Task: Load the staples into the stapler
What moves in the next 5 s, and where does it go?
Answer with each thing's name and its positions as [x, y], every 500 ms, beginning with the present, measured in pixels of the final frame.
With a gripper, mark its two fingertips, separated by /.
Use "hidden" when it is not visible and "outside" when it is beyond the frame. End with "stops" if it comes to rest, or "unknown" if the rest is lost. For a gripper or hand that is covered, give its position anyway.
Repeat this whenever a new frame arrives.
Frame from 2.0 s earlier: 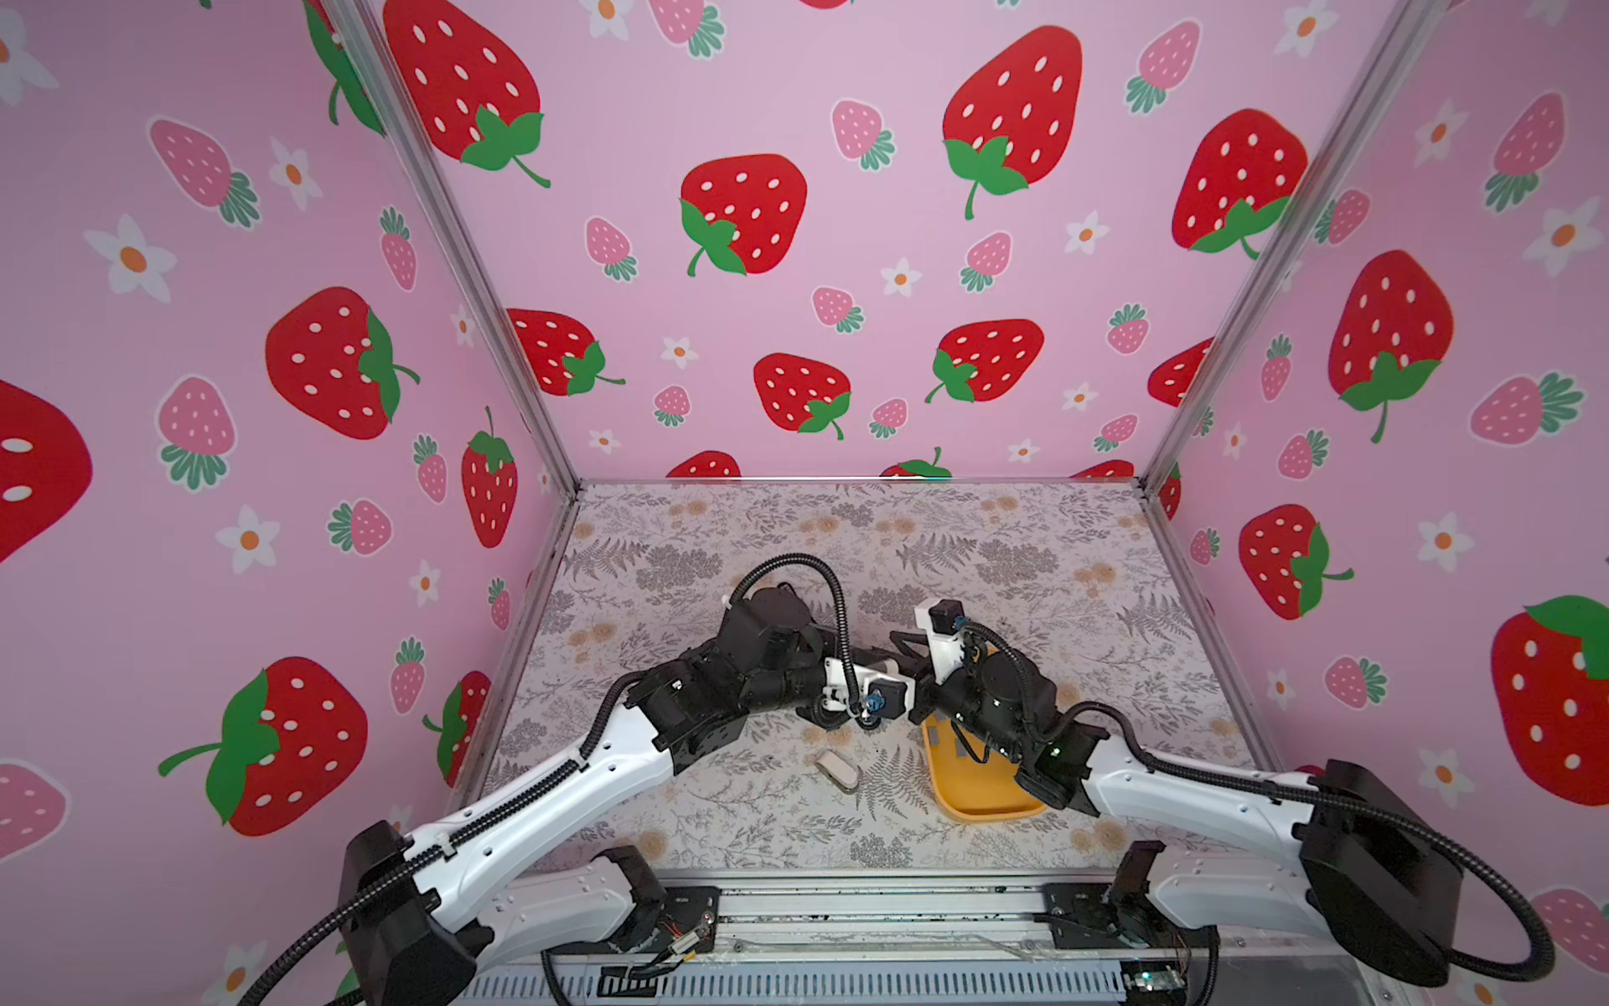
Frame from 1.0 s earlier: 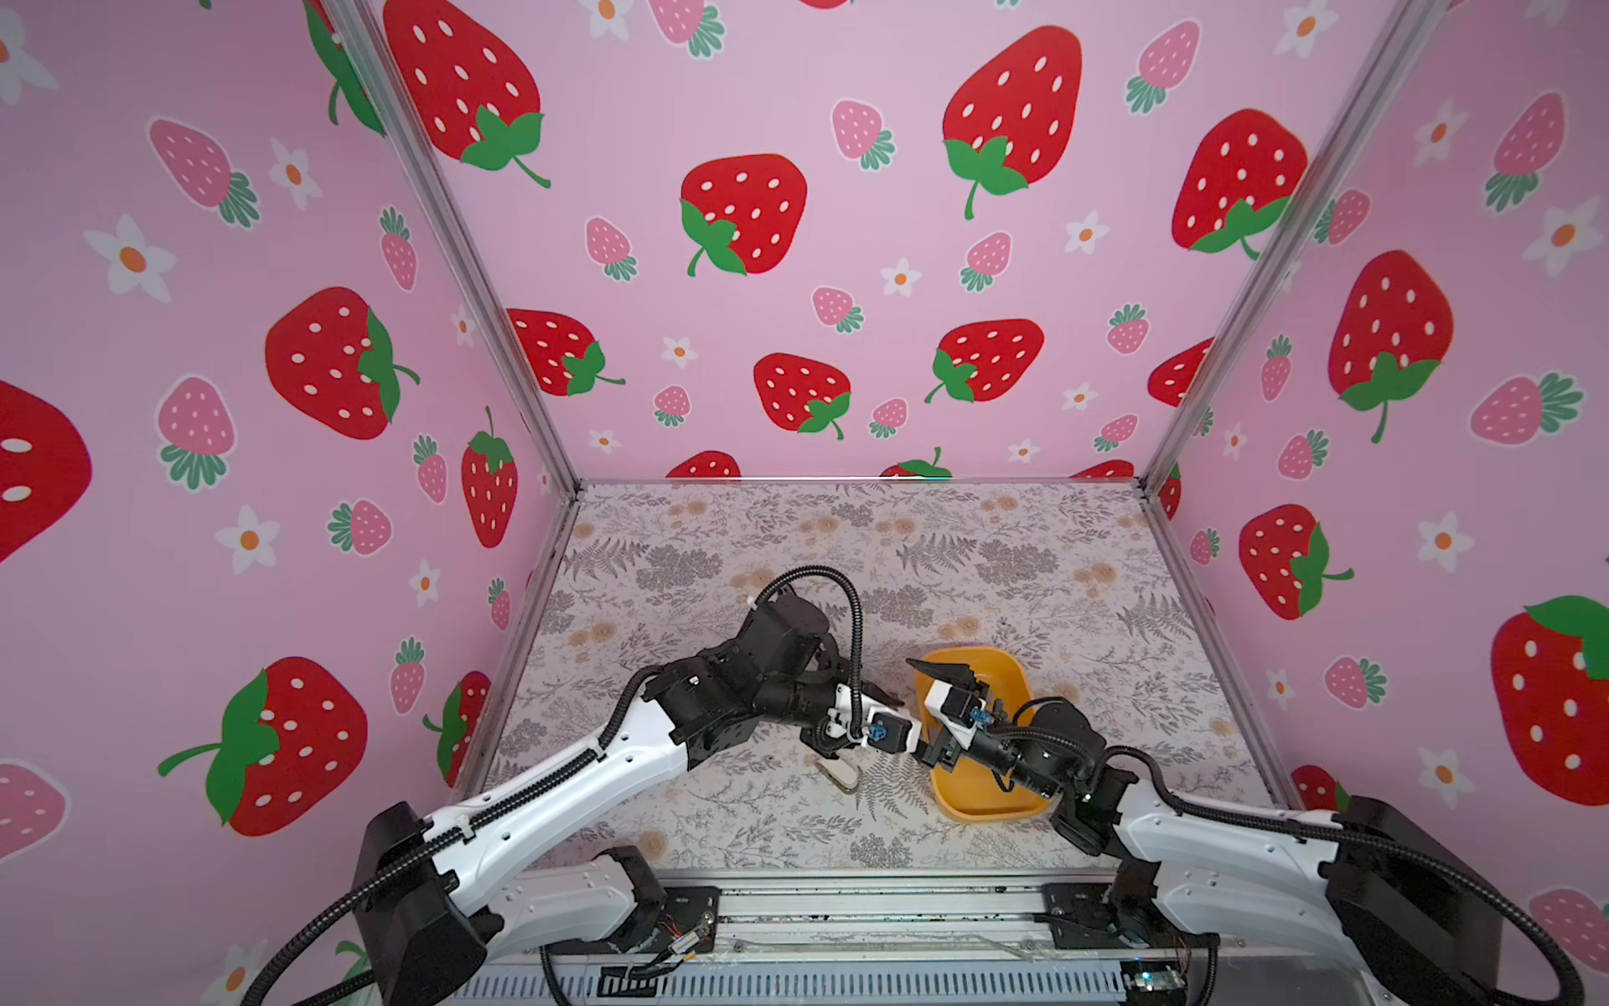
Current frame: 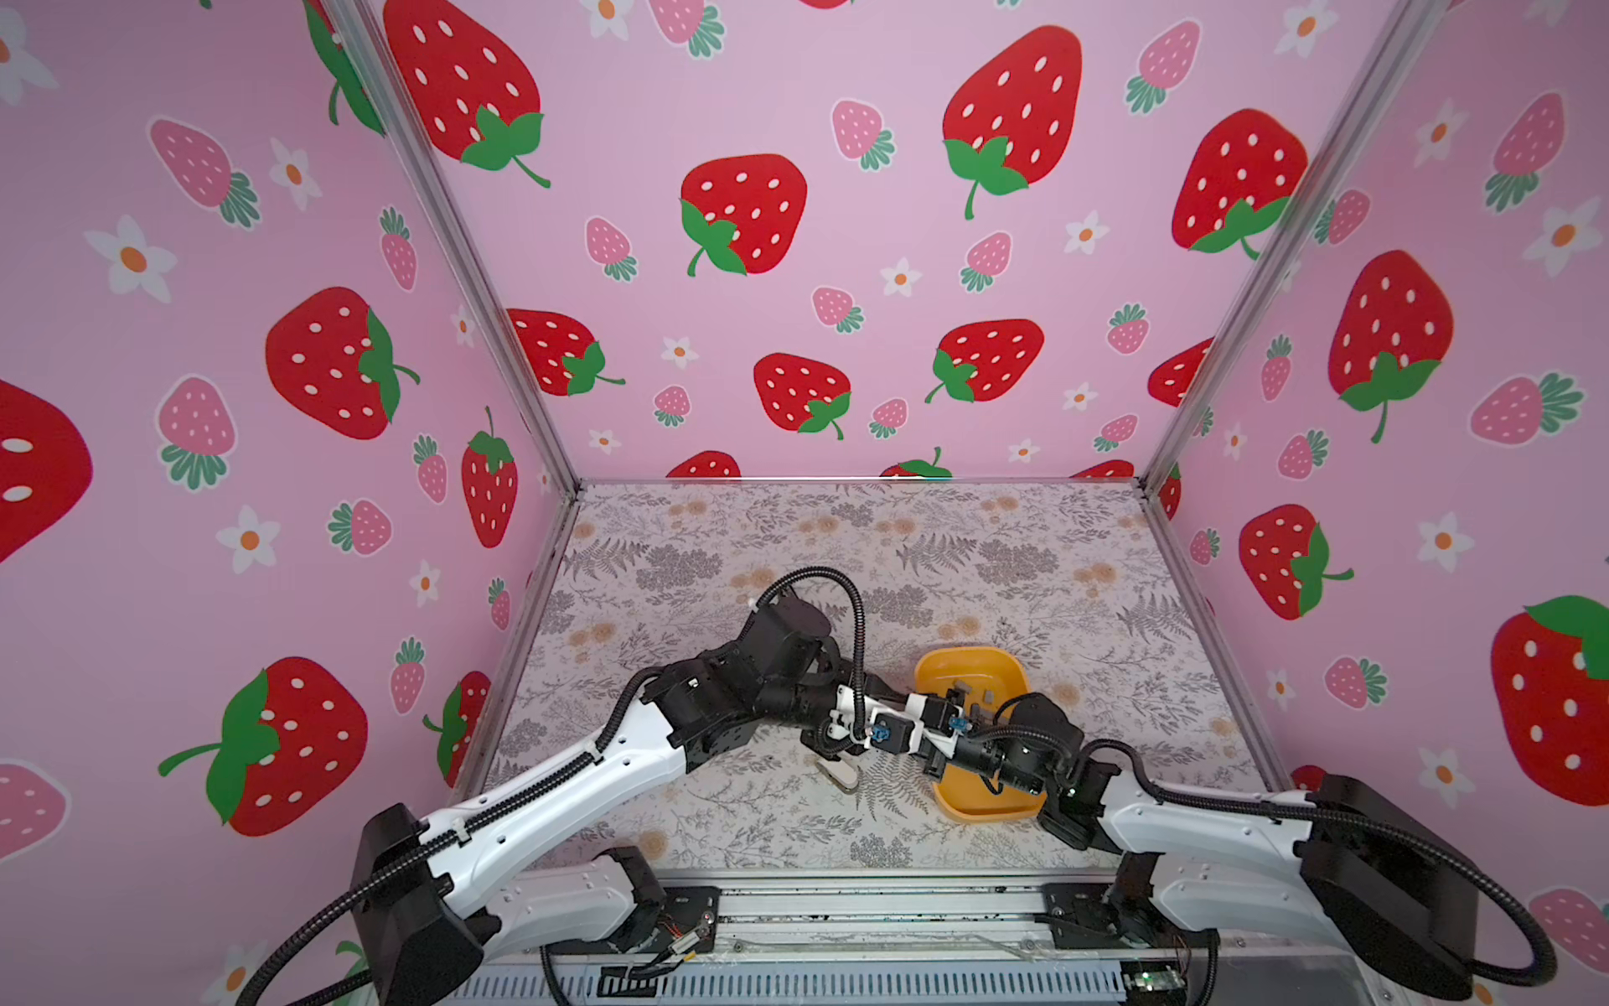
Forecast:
small pale pink stapler: [900, 704] [908, 665] [837, 679] hidden hidden hidden hidden hidden hidden hidden [802, 687]
left gripper: [905, 697]/[895, 714] [818, 562]/[830, 612] [754, 528]/[785, 576] [719, 529]/[755, 578] [694, 530]/[734, 576] [697, 526]/[737, 571] [709, 529]/[745, 577] [784, 583]/[790, 629] [848, 663]/[821, 713] [858, 739]/[822, 778] [847, 766]/[823, 788]
right gripper: [890, 712]/[898, 697] [885, 674]/[900, 654] [817, 696]/[835, 682] [788, 710]/[805, 699] [794, 699]/[809, 689] [789, 697]/[810, 687] [793, 698]/[821, 685] [879, 677]/[913, 663] [963, 665]/[1002, 653] [986, 672]/[1028, 662] [978, 678]/[1021, 668]

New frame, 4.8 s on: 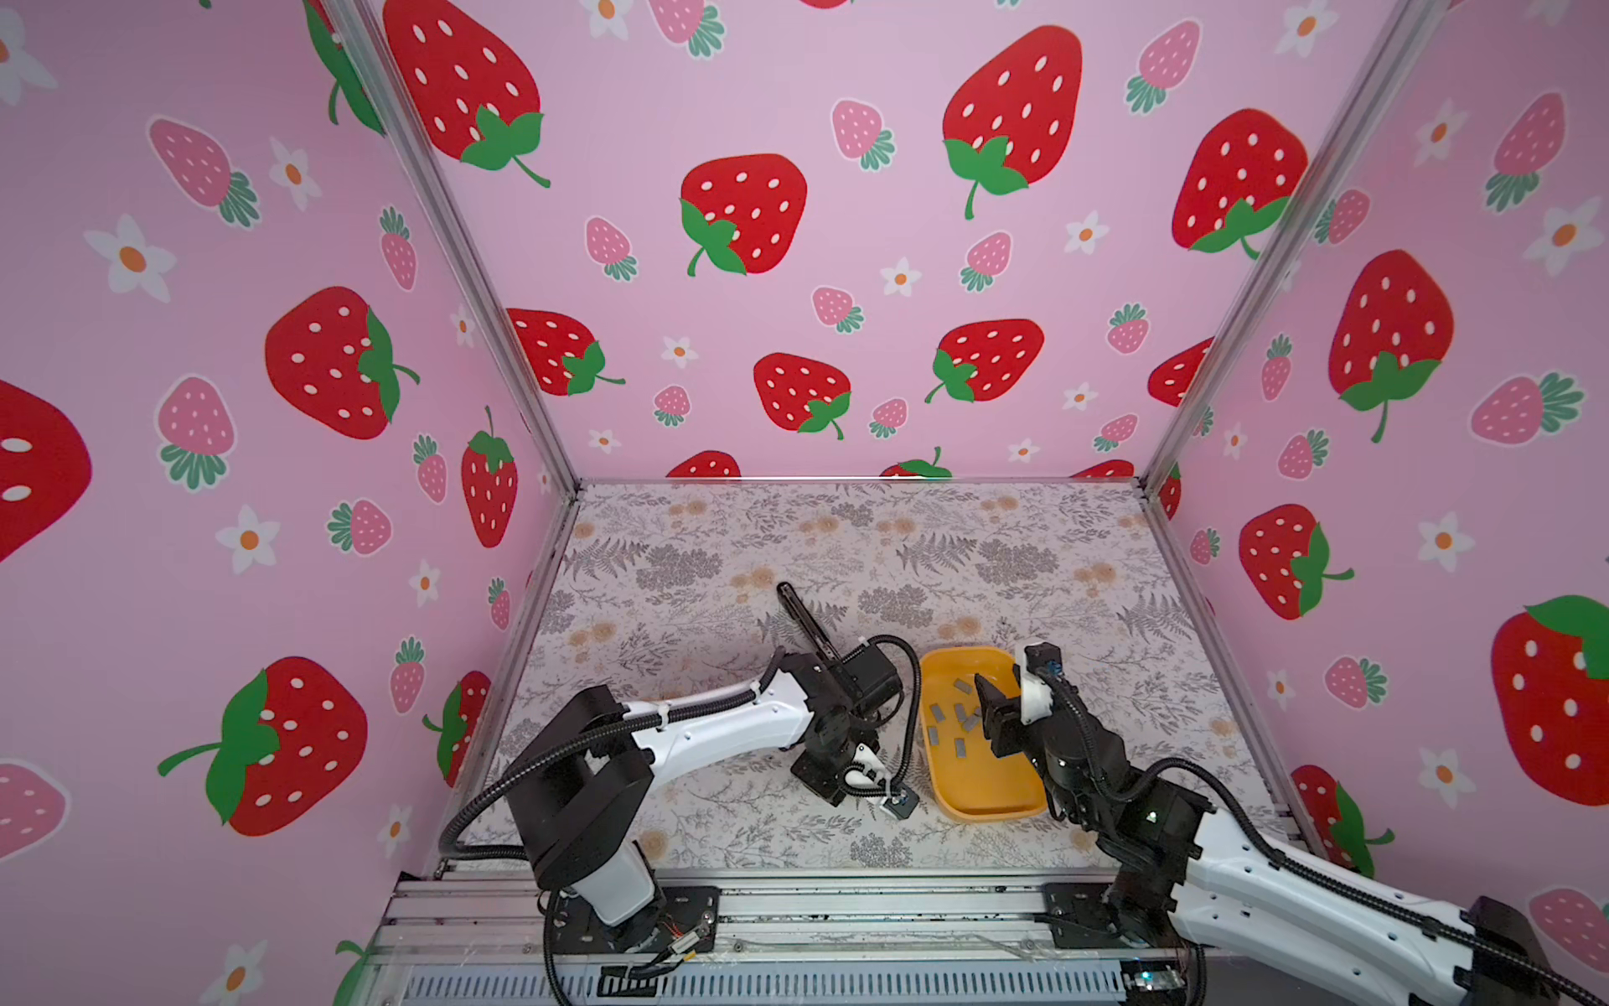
left gripper: [850, 767]/[817, 792] [845, 765]/[827, 784] [845, 765]/[830, 780] [853, 732]/[840, 747] [877, 698]/[870, 716] [900, 674]/[898, 693] stops
right gripper: [978, 679]/[1021, 669] [978, 677]/[1021, 666] [978, 677]/[1021, 666] [982, 668]/[1029, 660] [945, 688]/[979, 669] [908, 710]/[927, 679] [906, 710]/[920, 679] [899, 703]/[909, 679] [896, 696]/[903, 678] stops

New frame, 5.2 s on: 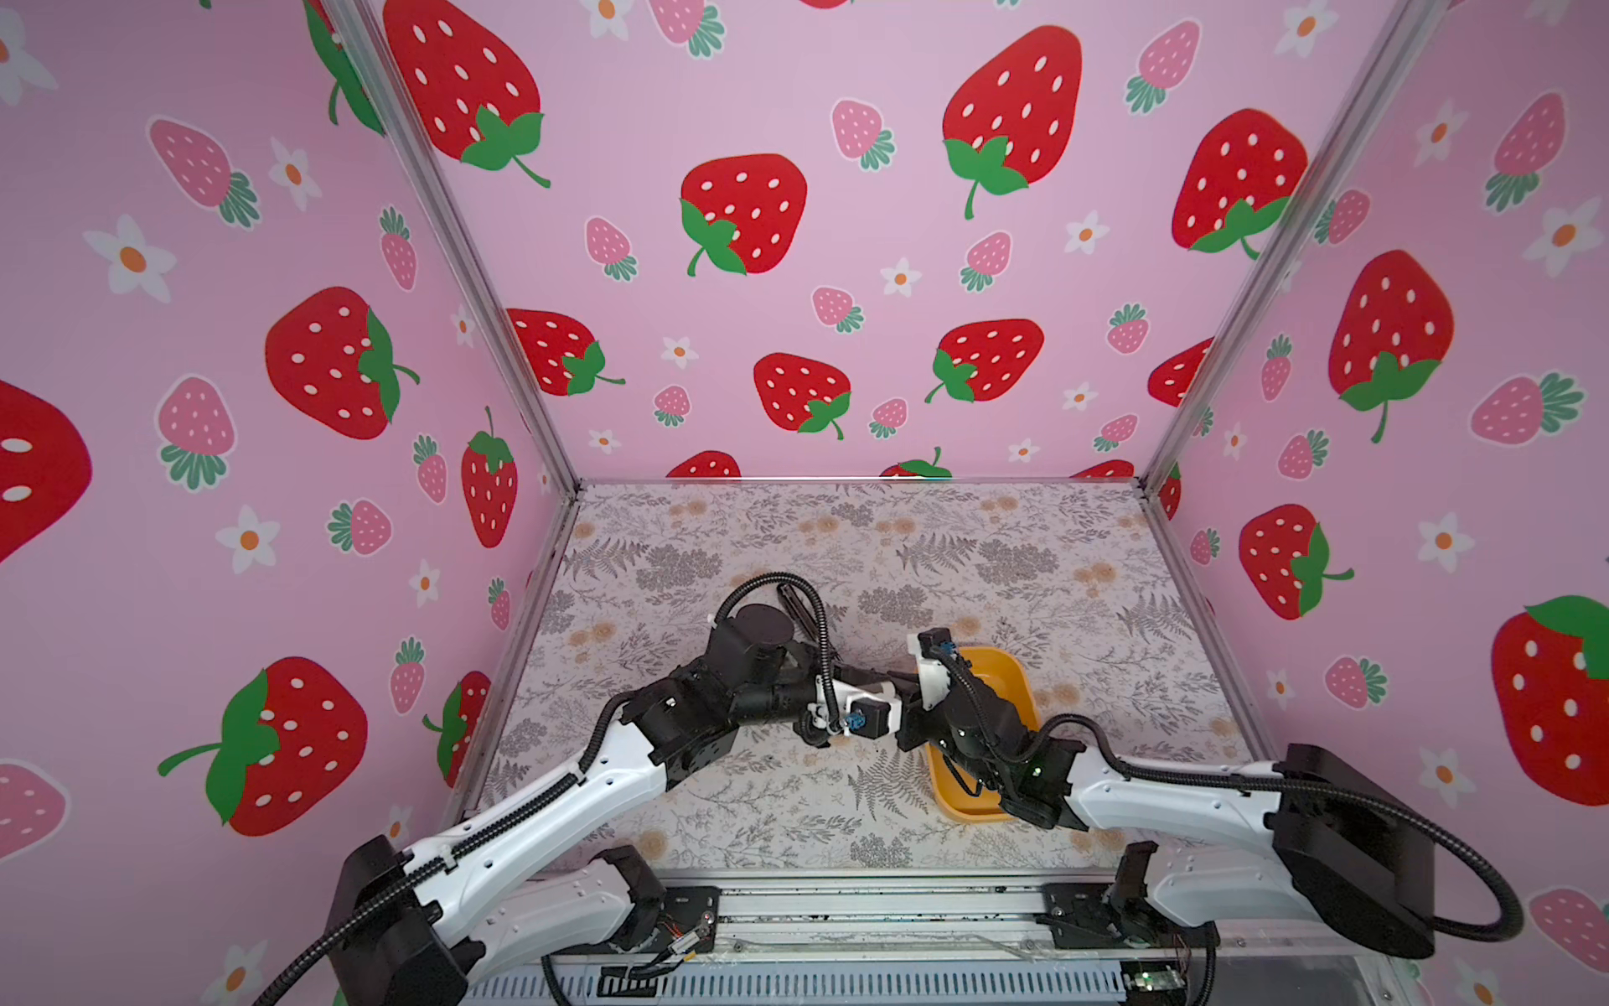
small beige stapler: [900, 684] [887, 664] [888, 666] [884, 678] [882, 685] [881, 687] [868, 658] [799, 728] hidden hidden hidden
left gripper: [895, 677]/[893, 694] [888, 650]/[886, 672] [877, 654]/[882, 674] [876, 664]/[874, 685] [874, 673]/[869, 694] [882, 655]/[870, 701] [818, 573]/[807, 632] [704, 639]/[724, 682] stops
right gripper: [893, 687]/[905, 674] [908, 689]/[929, 676] [875, 719]/[908, 651] [862, 716]/[890, 661] [863, 707]/[881, 674] [871, 696]/[882, 680] [851, 674]/[870, 656] [791, 741]/[809, 728] [786, 752]/[806, 742] stops

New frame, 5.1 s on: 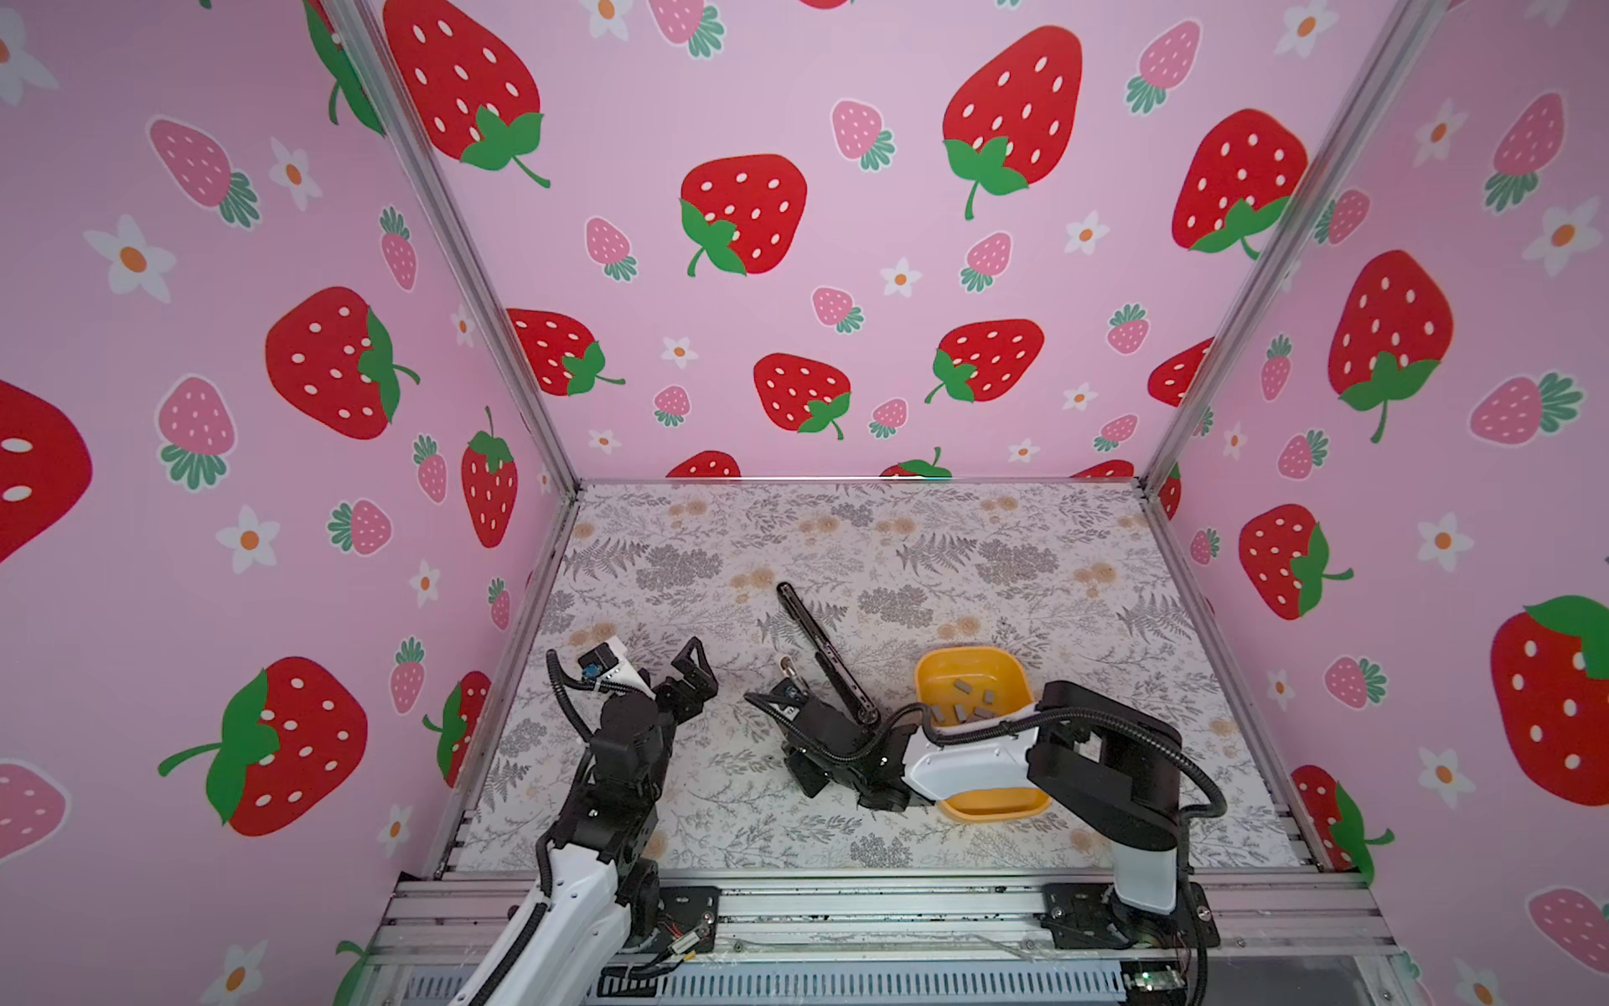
left gripper: [696, 639]/[716, 687] [703, 643]/[720, 694] [709, 655]/[722, 705] [712, 669]/[724, 717] [714, 670]/[727, 718] [716, 672]/[729, 719] [718, 674]/[729, 720] [719, 676]/[729, 722] [717, 697]/[723, 746] [714, 706]/[720, 758] [716, 707]/[719, 760]
right gripper: [787, 757]/[809, 742] [806, 731]/[842, 716] [914, 676]/[948, 663] [950, 720]/[970, 712] [952, 722]/[968, 715] [953, 724]/[965, 717] [955, 712]/[965, 705] [957, 699]/[965, 694] [893, 691]/[901, 686] [843, 689]/[851, 684] [843, 680]/[850, 675]

